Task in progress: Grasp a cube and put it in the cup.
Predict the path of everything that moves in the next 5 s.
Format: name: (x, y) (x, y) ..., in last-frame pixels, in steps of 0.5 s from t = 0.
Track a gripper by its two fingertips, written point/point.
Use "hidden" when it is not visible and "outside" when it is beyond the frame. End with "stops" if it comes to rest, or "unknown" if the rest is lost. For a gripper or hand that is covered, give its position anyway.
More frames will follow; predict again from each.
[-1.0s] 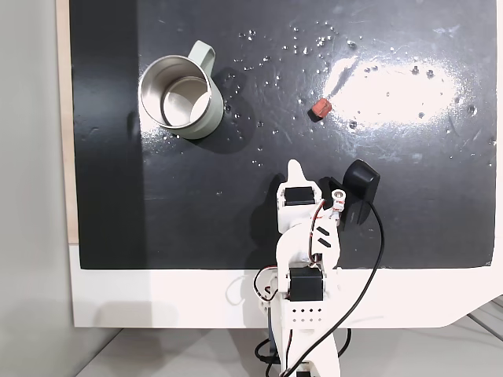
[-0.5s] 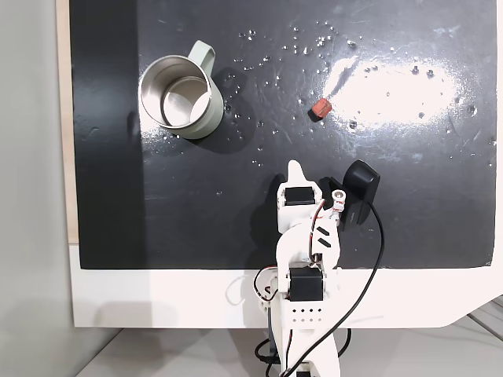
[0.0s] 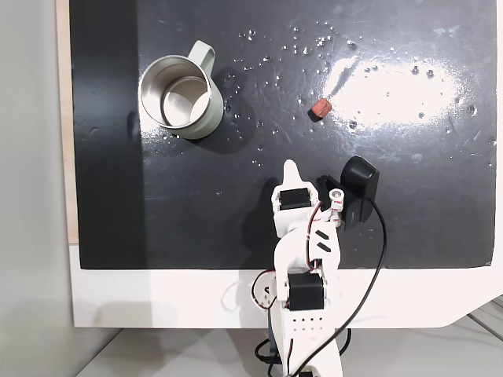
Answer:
gripper: (296, 163)/(296, 163) (333, 136)/(333, 136) (348, 106)/(348, 106) (319, 116)/(319, 116) (317, 118)/(307, 95) (326, 123)/(318, 99) (325, 127)/(318, 106) (328, 127)/(326, 122) (335, 113)/(333, 108) (349, 106)/(348, 100) (272, 77)/(270, 71)

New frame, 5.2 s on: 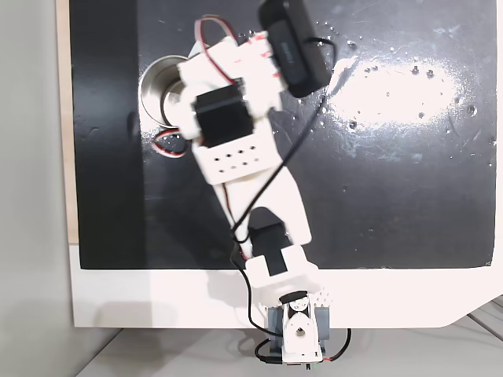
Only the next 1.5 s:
gripper: (226, 76)/(224, 70) (168, 107)/(164, 103) (171, 105)/(156, 87) (171, 105)/(156, 87)

